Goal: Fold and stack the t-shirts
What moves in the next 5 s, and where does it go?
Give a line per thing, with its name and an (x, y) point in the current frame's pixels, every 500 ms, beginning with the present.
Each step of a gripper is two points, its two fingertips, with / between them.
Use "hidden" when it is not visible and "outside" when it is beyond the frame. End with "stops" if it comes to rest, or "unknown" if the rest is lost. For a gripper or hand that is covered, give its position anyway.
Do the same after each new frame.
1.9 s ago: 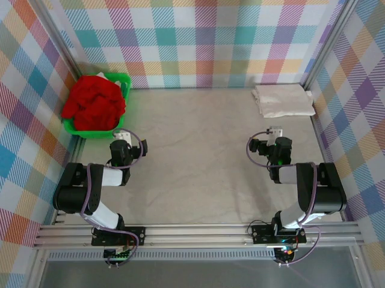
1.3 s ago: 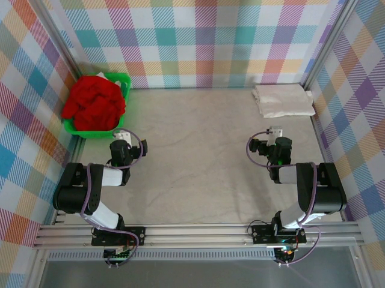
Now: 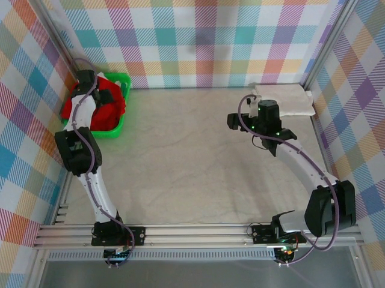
red t-shirt: (95, 103) (98, 104) (121, 83) (202, 126) (223, 141) (225, 145) (225, 146) (224, 147) (204, 142) (196, 143) (194, 144)
robot's left gripper: (92, 104)/(107, 98) (98, 98)/(98, 98) (111, 36)/(112, 36) (186, 53)/(196, 55) (166, 122)/(182, 124) (185, 150)/(195, 151) (178, 138)/(188, 137) (188, 135)/(188, 135) (160, 114)/(160, 114) (151, 122)/(151, 122) (149, 121)/(149, 121)
robot's right gripper: (230, 116)/(248, 116) (231, 116)/(250, 115) (224, 107)/(241, 107) (232, 103)/(251, 105) (223, 128)/(240, 127) (206, 159)/(218, 157) (213, 150)/(213, 150) (221, 144)/(221, 144) (218, 150)/(226, 150) (211, 166)/(221, 164) (203, 172)/(210, 169)

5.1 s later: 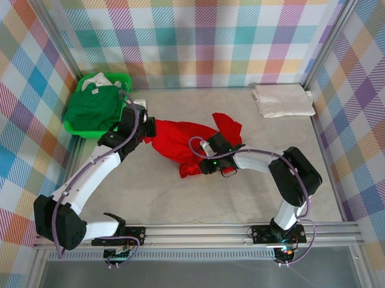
red t-shirt: (194, 144) (191, 143) (177, 146) (179, 142) (171, 144) (165, 144) (167, 143) (162, 143) (165, 146) (165, 149) (160, 151)
robot's left gripper: (148, 121)/(149, 121) (143, 121)/(143, 121) (143, 115)/(144, 115) (160, 104)/(160, 104) (140, 100)/(140, 100) (149, 98)/(149, 98) (151, 99)/(151, 99) (132, 101)/(132, 101) (144, 105)/(144, 105) (144, 108)/(144, 108) (128, 112)/(129, 112)
robot's right gripper: (202, 168)/(207, 166) (202, 156)/(202, 156) (190, 166)/(197, 160) (175, 161)/(180, 158) (190, 143)/(190, 143) (164, 180)/(172, 167) (148, 164)/(151, 159) (172, 144)/(172, 144) (148, 184)/(156, 169) (142, 159)/(145, 156) (164, 146)/(164, 146)

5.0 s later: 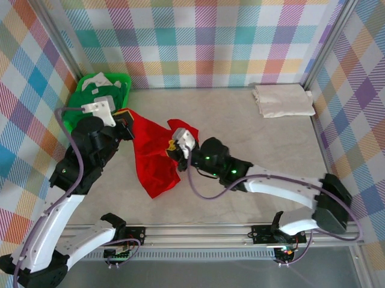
red t-shirt: (160, 151) (174, 141) (192, 141) (211, 164) (211, 164) (210, 164) (208, 163) (207, 162) (206, 161) (205, 159) (202, 155)
robot's left gripper: (128, 112)/(128, 112) (111, 102)/(111, 102) (183, 48)/(190, 48) (156, 118)/(175, 120) (145, 155)/(155, 152) (143, 158)/(150, 154) (141, 157)/(147, 153) (134, 149)/(140, 145) (133, 131)/(138, 128) (144, 154)/(150, 151) (150, 133)/(156, 130)
robot's right gripper: (165, 146)/(165, 146) (207, 148)/(207, 148) (245, 85)/(247, 85) (240, 103)/(252, 104) (196, 118)/(205, 116) (179, 114)/(189, 106) (186, 111)/(186, 111) (198, 84)/(198, 84) (220, 67)/(231, 65) (222, 104)/(229, 104) (240, 126)/(246, 128)

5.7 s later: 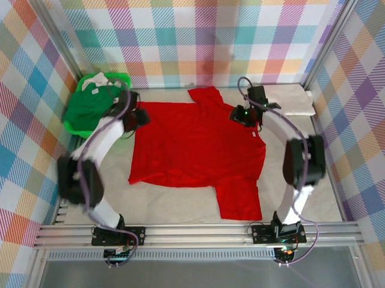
robot's left gripper: (134, 125)/(145, 119) (128, 178)/(141, 172) (138, 177)/(138, 177) (134, 162)/(139, 160) (128, 185)/(136, 180) (133, 164)/(133, 163) (131, 163)/(140, 158) (128, 177)/(136, 172) (131, 171)/(134, 169) (127, 162)/(127, 161) (128, 165)/(128, 165)
robot's right gripper: (231, 118)/(238, 120) (234, 164)/(243, 166) (237, 175)/(247, 178) (236, 169)/(247, 172) (236, 170)/(247, 173) (236, 168)/(247, 172) (237, 167)/(248, 171) (236, 167)/(248, 171) (237, 169)/(248, 172) (246, 188)/(259, 194) (242, 207)/(256, 215)

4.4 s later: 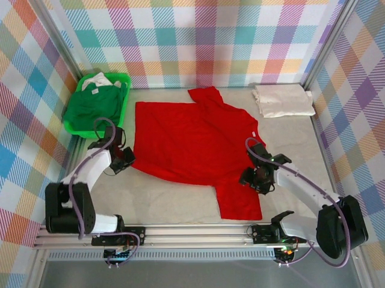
red t-shirt: (200, 148) (199, 148) (199, 148) (199, 149) (199, 150) (197, 143) (196, 140) (196, 138) stops
robot's left gripper: (129, 164)/(129, 164) (127, 165)/(128, 165) (129, 162)/(129, 162) (127, 179)/(127, 179) (125, 185)/(125, 185) (127, 172)/(127, 172) (123, 167)/(123, 167) (123, 164)/(123, 164) (124, 158)/(124, 158) (122, 145)/(129, 140) (139, 158)/(146, 155)
robot's right gripper: (243, 183)/(256, 189) (246, 206)/(259, 214) (242, 210)/(247, 213) (251, 207)/(251, 207) (257, 195)/(257, 195) (251, 166)/(251, 166) (245, 150)/(245, 150) (241, 143)/(241, 143) (241, 130)/(242, 130) (237, 124)/(247, 128) (234, 142)/(243, 147)

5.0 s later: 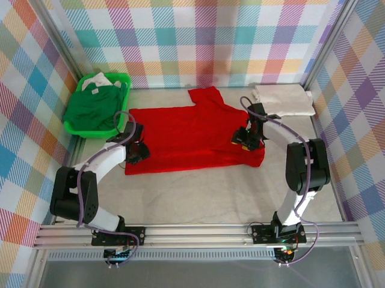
robot's left gripper: (139, 158)/(146, 155) (140, 162)/(146, 159) (139, 162)/(146, 159) (137, 162)/(144, 159) (136, 161)/(144, 157) (138, 169)/(145, 165) (136, 168)/(143, 164) (131, 166)/(138, 162) (130, 166)/(139, 161) (138, 159)/(146, 154) (140, 169)/(148, 164)
robot's right gripper: (234, 142)/(243, 147) (234, 146)/(241, 150) (236, 148)/(236, 148) (229, 126)/(229, 126) (224, 120)/(229, 124) (249, 148)/(256, 152) (249, 154)/(250, 154) (257, 152)/(257, 152) (251, 146)/(257, 148) (232, 150)/(233, 151) (236, 165)/(239, 166)

